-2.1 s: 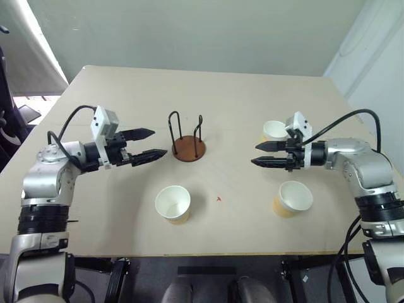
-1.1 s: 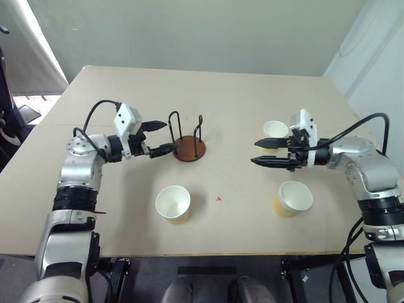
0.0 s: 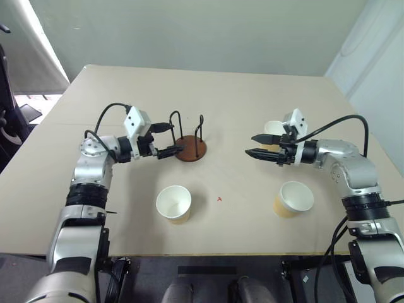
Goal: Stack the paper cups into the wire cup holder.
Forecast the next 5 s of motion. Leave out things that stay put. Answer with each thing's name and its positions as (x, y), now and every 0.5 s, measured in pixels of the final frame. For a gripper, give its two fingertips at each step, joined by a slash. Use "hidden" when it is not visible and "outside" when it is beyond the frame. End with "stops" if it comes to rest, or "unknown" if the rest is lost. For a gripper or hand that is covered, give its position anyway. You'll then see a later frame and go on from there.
wire cup holder with wooden base: (188, 141) (190, 141) (191, 142) (191, 145) (204, 149) (225, 160) (235, 169) (240, 175) stops
left gripper: (174, 126)/(185, 148) (185, 128)/(194, 149) (191, 134)/(197, 149) (194, 142)/(195, 145) (205, 146)/(206, 149) (226, 157)/(227, 160) (236, 167)/(236, 170) (240, 170)/(240, 178) (236, 163)/(237, 182) (232, 157)/(233, 185) (219, 150)/(220, 174)
right gripper: (251, 138)/(245, 151) (248, 137)/(242, 150) (247, 136)/(241, 150) (252, 141)/(247, 156) (259, 143)/(256, 159) (266, 146)/(263, 162) (273, 148)/(271, 165) (277, 150)/(276, 167) (278, 149)/(277, 166) (279, 147)/(277, 165) (280, 140)/(277, 157)

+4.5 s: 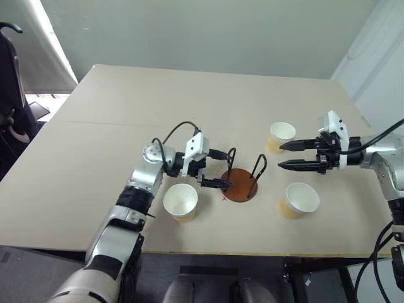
tan and white paper cup: (281, 137) (280, 137) (279, 137) (280, 135) (280, 136) (281, 137) (283, 140) (278, 136) (269, 135) (261, 136) (261, 146)
left gripper: (232, 157)/(233, 185) (219, 150)/(220, 174) (206, 114)/(213, 137) (207, 114)/(211, 139) (208, 120)/(210, 145) (207, 126)/(207, 154) (206, 130)/(204, 160) stops
right gripper: (279, 147)/(277, 165) (280, 140)/(277, 157) (281, 137)/(278, 153) (280, 136)/(276, 152) (273, 125)/(270, 141) (283, 134)/(279, 149) (284, 142)/(280, 147) (279, 139)/(276, 142) (272, 140)/(269, 142) (266, 143)/(263, 146) (266, 153)/(263, 156)

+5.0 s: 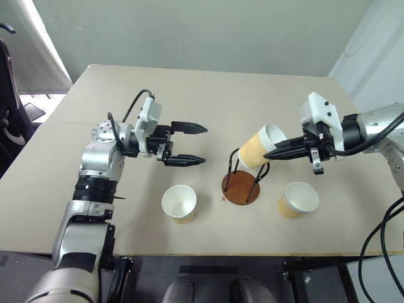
tan and white paper cup: (261, 146) (247, 174) stops
tan and white paper cup: (179, 204) (179, 204) (179, 204) (177, 205) (177, 205) (177, 205) (178, 205) (179, 206) (181, 203) (186, 193) (201, 171)
left gripper: (208, 131)/(206, 160) (208, 131)/(206, 160) (205, 134)/(203, 162) (200, 143)/(194, 173) (197, 160)/(189, 190) (197, 167)/(187, 196) (194, 175)/(187, 194) (191, 184)/(188, 191) (191, 185)/(189, 187) (195, 173)/(193, 176) (207, 145)/(205, 148)
right gripper: (266, 153)/(263, 156) (257, 151)/(259, 175) (266, 139)/(266, 167) (273, 149)/(272, 176) (267, 148)/(268, 177) (263, 144)/(266, 174) (263, 143)/(265, 173) (263, 143)/(265, 172) (263, 143)/(265, 172) (264, 143)/(267, 172) (269, 149)/(271, 175)

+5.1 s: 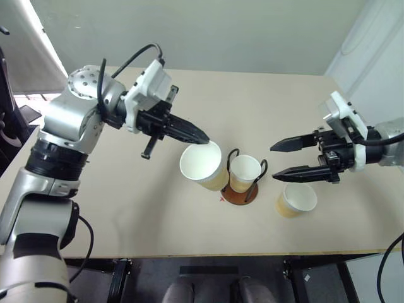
tan and white paper cup: (245, 173) (245, 173) (247, 174) (249, 174) (251, 175) stops
tan and white paper cup: (204, 166) (216, 159) (226, 151) (238, 148) (246, 151) (250, 158) (253, 166) stops
tan and white paper cup: (297, 199) (298, 200) (299, 200) (300, 201) (303, 201) (304, 202) (306, 202) (306, 202) (306, 202) (306, 200) (303, 196)
left gripper: (210, 139)/(208, 143) (221, 131)/(219, 135) (231, 125)/(230, 129) (242, 123)/(240, 127) (250, 124)/(248, 130) (262, 123)/(256, 140) (273, 122)/(263, 149) (272, 114)/(261, 146) (248, 94)/(241, 128) (227, 91)/(220, 125) (223, 95)/(217, 128)
right gripper: (270, 150)/(271, 176) (275, 153)/(276, 179) (280, 156)/(282, 181) (283, 155)/(284, 181) (285, 153)/(286, 180) (286, 153)/(286, 180) (286, 153)/(286, 179) (289, 156)/(288, 182) (298, 170)/(297, 195) (302, 187)/(301, 209) (299, 191)/(296, 205)

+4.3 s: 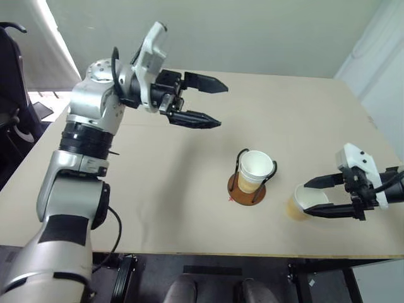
tan and white paper cup: (307, 202) (304, 197) (302, 193) (300, 184) (298, 145) (280, 137) (272, 142) (268, 149) (263, 154) (256, 162) (252, 165)
left gripper: (229, 90)/(222, 124) (224, 93)/(219, 127) (220, 97)/(216, 130) (215, 104)/(211, 134) (206, 115)/(202, 144) (207, 117)/(203, 146) (207, 118)/(203, 147) (207, 118)/(203, 147) (206, 118)/(203, 147) (206, 116)/(202, 145) (205, 113)/(202, 142)
right gripper: (304, 186)/(303, 211) (300, 190)/(298, 207) (296, 194)/(294, 203) (293, 192)/(289, 194) (290, 154)/(287, 157) (272, 148)/(268, 150) (264, 153)/(261, 156) (261, 160)/(258, 163) (260, 150)/(253, 174) (253, 140)/(249, 174) (257, 133)/(252, 159)

